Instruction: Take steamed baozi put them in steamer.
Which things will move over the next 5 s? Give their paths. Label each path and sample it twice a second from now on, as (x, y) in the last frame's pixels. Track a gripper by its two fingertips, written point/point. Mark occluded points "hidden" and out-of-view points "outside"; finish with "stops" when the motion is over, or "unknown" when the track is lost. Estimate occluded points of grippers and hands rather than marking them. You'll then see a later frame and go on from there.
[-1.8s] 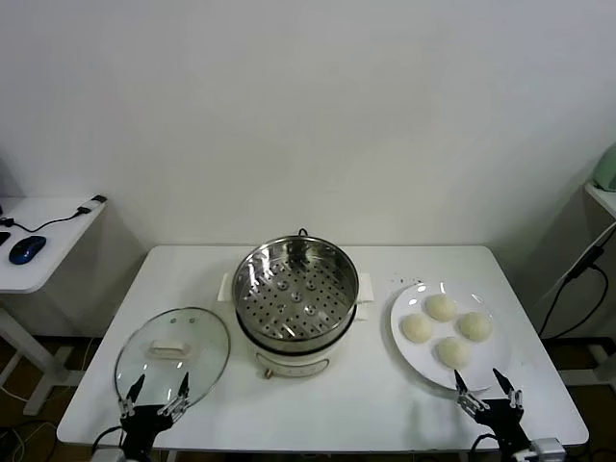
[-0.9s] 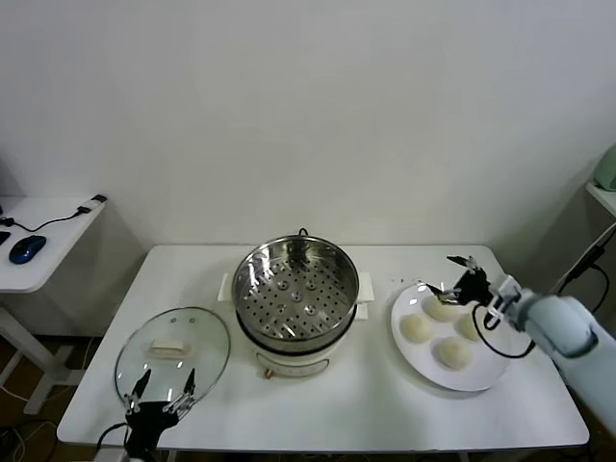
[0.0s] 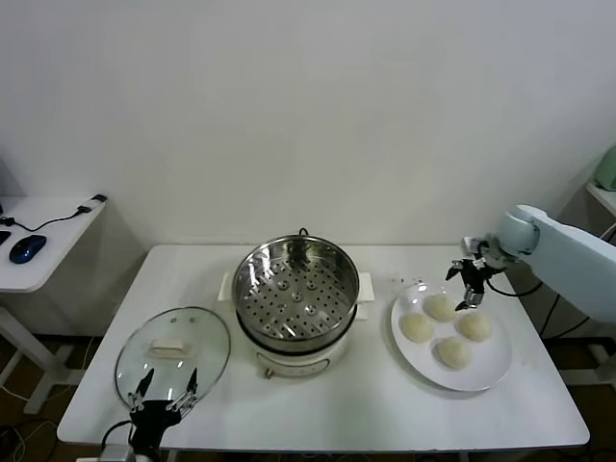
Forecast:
white baozi: (441, 307) (441, 307) (437, 296) (419, 276) (347, 238) (307, 263) (295, 270) stops
robot's right gripper: (448, 283)/(456, 313) (443, 292)/(449, 321) (440, 293)/(444, 315) (406, 237)/(416, 261) (314, 241)/(341, 256) (288, 263)/(315, 269) (280, 264)/(313, 271) (315, 232)/(345, 252) (417, 267)/(432, 299) (425, 305)/(432, 337) (418, 312)/(422, 343)

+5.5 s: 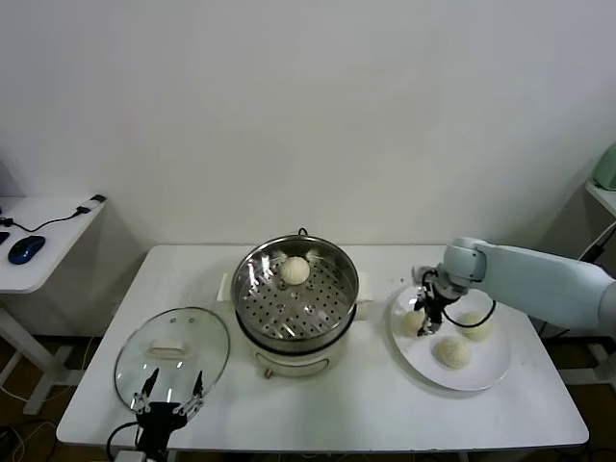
white baozi: (416, 323) (397, 252) (294, 259) (272, 284) (264, 294) stops
white baozi: (453, 352) (453, 352) (453, 352) (453, 352) (453, 352) (453, 352) (453, 352) (453, 352) (453, 351) (448, 335) (408, 271)
robot's left gripper: (158, 369)/(201, 370) (163, 365)/(206, 368) (168, 363)/(211, 365) (172, 362)/(215, 365) (174, 362)/(217, 365) (169, 360)/(212, 363) (166, 361)/(209, 364) (166, 365)/(209, 367) (169, 367)/(212, 370) stops
robot's right gripper: (418, 305)/(421, 329) (374, 232)/(377, 258) (288, 258)/(291, 285) (268, 280)/(269, 306) (265, 275)/(267, 309) (339, 242)/(347, 275) (446, 291)/(457, 325) (459, 327)/(468, 362) (454, 334)/(461, 368) (452, 329)/(457, 355) (391, 234)/(405, 259)

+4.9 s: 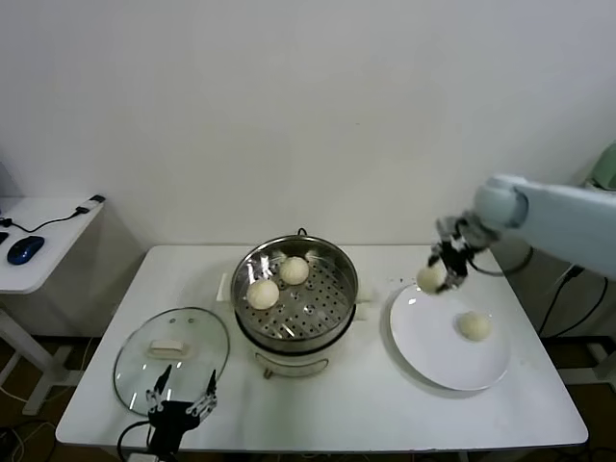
white baozi: (430, 279) (332, 261) (297, 313) (293, 323) stops
white baozi: (475, 326) (475, 326) (475, 326) (475, 326) (475, 326) (475, 326) (475, 326) (475, 326) (474, 322) (450, 290) (383, 254)
robot's right gripper: (414, 251)/(425, 276) (305, 265)/(333, 280) (282, 313)/(312, 320) (272, 318)/(310, 324) (305, 263)/(342, 278) (431, 241)/(452, 271) (470, 289)/(481, 320) (477, 307)/(487, 337) (476, 312)/(483, 338) (457, 278)/(464, 303) (370, 230)/(376, 258)

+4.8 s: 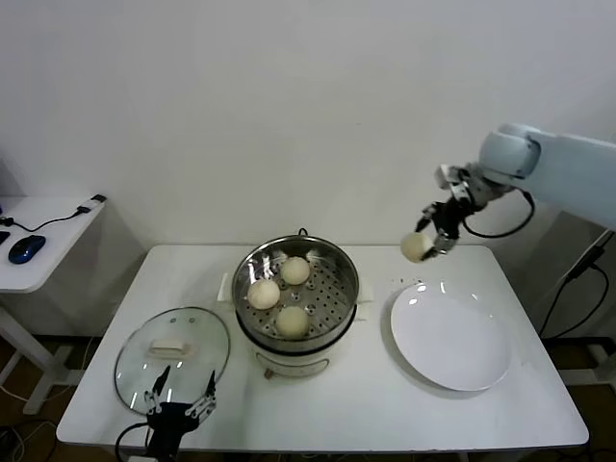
white baozi: (416, 246) (334, 266) (327, 286) (325, 290) stops
robot's left gripper: (170, 366)/(213, 370) (167, 362)/(211, 365) (168, 362)/(211, 365) (167, 362)/(211, 365) (167, 360)/(211, 362) (155, 351)/(199, 352) (141, 350)/(187, 349) (127, 345)/(175, 347) (119, 349)/(152, 363) (144, 346)/(163, 364) (155, 329)/(168, 347)
robot's right gripper: (409, 232)/(415, 259) (337, 255)/(342, 283) (332, 274)/(336, 301) (328, 275)/(334, 307) (311, 228)/(310, 261) (353, 151)/(330, 176) (427, 210)/(395, 223) (458, 308)/(424, 312) (458, 339)/(423, 340) (457, 351)/(421, 351) (465, 358)/(429, 358)

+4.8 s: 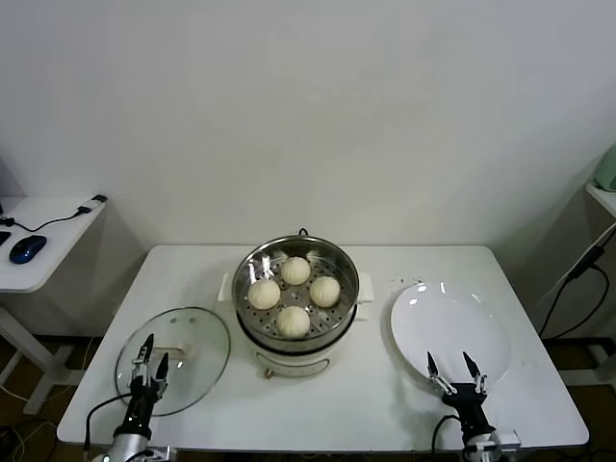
glass lid with white handle: (172, 361) (172, 361) (172, 361) (162, 358) (132, 326) (167, 279) (243, 269) (278, 277) (299, 283) (297, 285) (295, 287)
robot's left gripper: (152, 335)/(168, 353) (155, 326)/(167, 344) (162, 330)/(167, 340) (158, 333)/(159, 334) (123, 300)/(125, 302) (147, 249)/(149, 251) (228, 236)/(229, 238) (275, 240)/(275, 243) (291, 250)/(291, 252) (287, 254)/(287, 257) (288, 256)/(289, 259)

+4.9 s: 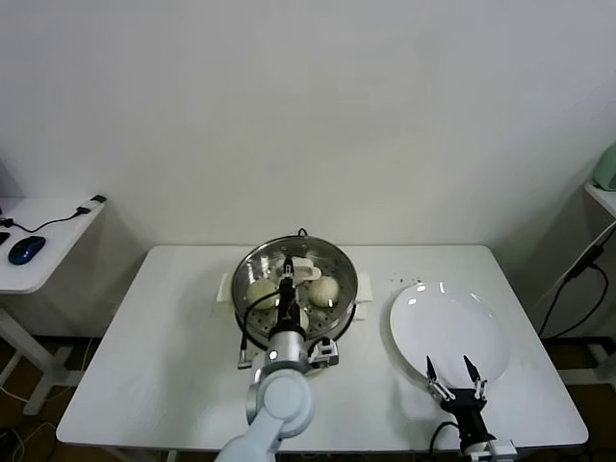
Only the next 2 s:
robot's left gripper: (287, 257)/(287, 259) (289, 250)/(294, 266) (279, 242)/(296, 270) (162, 252)/(205, 267) (127, 315)/(170, 317)
robot's right gripper: (463, 359)/(425, 360) (460, 357)/(423, 358) (457, 354)/(420, 356) (457, 349)/(420, 351) (460, 347)/(422, 349)

